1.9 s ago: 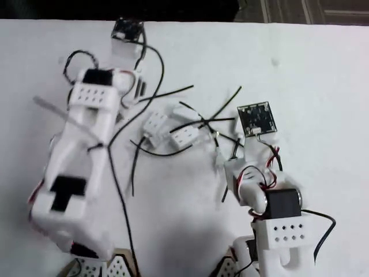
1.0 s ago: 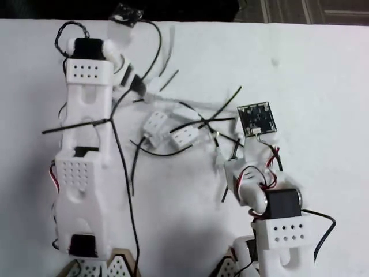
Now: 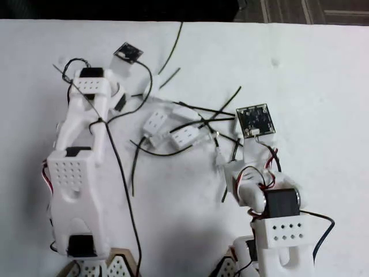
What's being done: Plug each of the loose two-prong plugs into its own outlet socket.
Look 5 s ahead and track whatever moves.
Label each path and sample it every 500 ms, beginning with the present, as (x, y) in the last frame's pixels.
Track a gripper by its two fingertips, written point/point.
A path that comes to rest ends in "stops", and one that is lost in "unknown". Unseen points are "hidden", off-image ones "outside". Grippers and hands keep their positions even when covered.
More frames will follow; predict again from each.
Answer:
white socket with upward-curving black cord: (151, 88) (132, 89) stops
white plug with black cord: (161, 100) (143, 99) (144, 96) hidden hidden hidden (144, 98) stops
white plug with black cord: (119, 100) (92, 98) hidden hidden (136, 170) (156, 179) (156, 179) (156, 179) (156, 179) (156, 181) (165, 191)
left gripper: (119, 110)/(117, 99) (92, 108)/(91, 96) (62, 90)/(58, 84) (102, 138)/(97, 132) (143, 171)/(131, 165) (139, 170)/(117, 166) (92, 167)/(68, 168) (86, 181)/(63, 184) (88, 184)/(65, 186) stops
right gripper: (232, 162)/(243, 159) (232, 162)/(243, 159) (232, 162)/(243, 159) (236, 162)/(248, 160) (239, 163)/(251, 161) (220, 168)/(231, 164) (177, 181)/(188, 172) (153, 186)/(166, 175) (146, 182)/(163, 172) (146, 179)/(163, 170) (153, 179)/(164, 171)

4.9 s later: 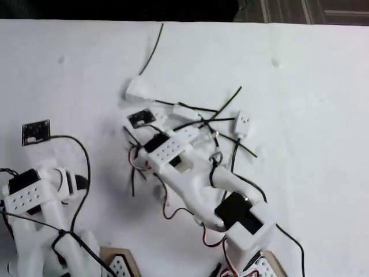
white plug with black cord: (161, 192) (180, 188) (178, 183) (182, 180) (180, 179) (177, 182) (181, 181) (185, 181) hidden (180, 164) (178, 166)
right gripper: (152, 179)/(163, 171) (158, 179)/(168, 171) (160, 180)/(170, 172) (169, 178)/(178, 170) (168, 178)/(176, 170) (162, 186)/(172, 177) (167, 183)/(176, 175) (172, 179)/(179, 172) (169, 162)/(176, 156) (174, 164)/(181, 159) (172, 167)/(179, 161)

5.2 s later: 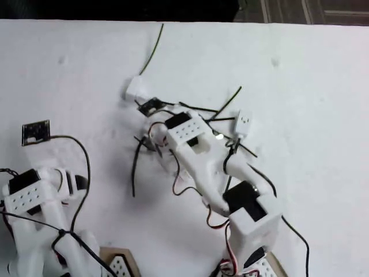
white plug with black cord: (177, 167) (179, 178) (177, 171) (175, 164) (181, 169) (173, 172) hidden hidden hidden hidden hidden
left gripper: (88, 184)/(65, 186) (88, 184)/(65, 186) (86, 179)/(63, 183) (85, 175)/(62, 179) (112, 156)/(89, 157) (148, 159)/(125, 157) (165, 175)/(145, 168) (166, 176)/(149, 169) (161, 165)/(146, 160) (161, 151)/(146, 146) (181, 151)/(171, 137)
right gripper: (169, 168)/(176, 162) (165, 173)/(172, 167) (166, 167)/(173, 161) (167, 162)/(174, 156) (171, 167)/(179, 163) (161, 173)/(171, 168) (160, 171)/(170, 167) (169, 165)/(179, 163) (182, 158)/(192, 156) (207, 141)/(217, 141) (220, 137)/(229, 138)

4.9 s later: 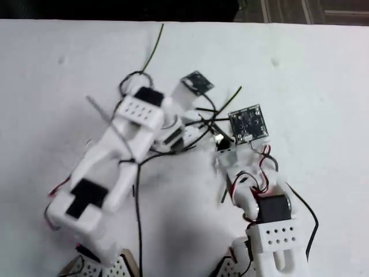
white multi-outlet socket with black cord: (185, 136) (185, 136) (185, 136) hidden hidden (148, 185) (150, 185) (150, 185) hidden hidden hidden
white socket block with black cord: (186, 114) (186, 114) (186, 114) hidden (183, 121) stops
white plug with black cord: (209, 139) (209, 139) (209, 139) (209, 139) (208, 142) (207, 148) stops
left gripper: (180, 151)/(170, 138) (187, 151)/(179, 132) (182, 149)/(178, 136) (175, 151)/(170, 143) (156, 181)/(150, 172) (138, 193)/(125, 182) (105, 185)/(84, 188) stops
right gripper: (220, 137)/(229, 138) (220, 137)/(229, 138) (220, 137)/(229, 138) (221, 137)/(229, 138) (219, 139)/(227, 140) (201, 152)/(210, 151) (162, 172)/(172, 169) (143, 180)/(153, 176) (138, 185)/(147, 179) (138, 186)/(147, 180) (142, 189)/(150, 182)

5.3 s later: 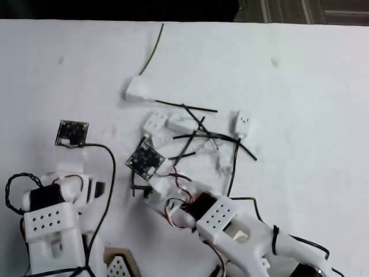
white plug with black cord: hidden hidden hidden (163, 183) (170, 183) (183, 198) (190, 203) (190, 203) (183, 200) (162, 162) (142, 124)
white multi-outlet socket with black cord: hidden hidden hidden (156, 192) (161, 191) (167, 190) (172, 192) (173, 192) (172, 190) (151, 150) (130, 110)
left gripper: (105, 188)/(84, 190) (105, 188)/(84, 190) (111, 188)/(87, 190) (129, 191)/(104, 190) (160, 203)/(137, 192) (172, 202)/(152, 190) (176, 198)/(160, 187) (186, 191)/(172, 181) (182, 194)/(173, 186) (160, 155)/(151, 149) (137, 117)/(129, 113)
right gripper: (146, 193)/(153, 186) (145, 191)/(153, 184) (149, 190)/(157, 184) (171, 179)/(179, 173) (195, 165)/(208, 162) (212, 156)/(238, 158) (242, 140)/(270, 147) (251, 137)/(278, 146) stops

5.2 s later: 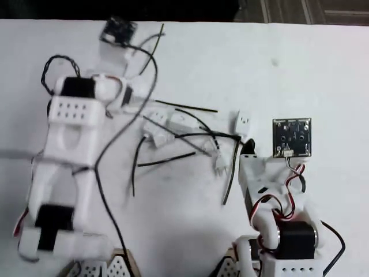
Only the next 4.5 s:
white plug with black cord: (134, 109) (124, 94) (128, 102) stops
white multi-outlet socket with black cord: (122, 94) (112, 84) (115, 95) stops
white socket block with black cord: (183, 122) (183, 122) (183, 122) (183, 122) (183, 122) (183, 122) (183, 122) (182, 122) (182, 126) (180, 133)
white plug with black cord: (207, 148) (207, 148) (207, 148) (207, 148) (207, 148) (207, 148) (207, 148) (207, 148) (204, 151) (198, 152)
left gripper: (128, 102)/(121, 98) (121, 81)/(111, 81) (127, 73)/(110, 77) (114, 66)/(103, 68) (108, 84)/(99, 85) (108, 125)/(99, 125) (111, 153)/(102, 152) (111, 166)/(103, 165) stops
right gripper: (251, 138)/(277, 147) (248, 139)/(274, 146) (241, 140)/(267, 145) (240, 141)/(265, 145) (231, 154)/(251, 150) (222, 161)/(239, 154) (214, 155)/(231, 151) (207, 144)/(224, 145) (205, 145)/(216, 144) (208, 143)/(216, 140)

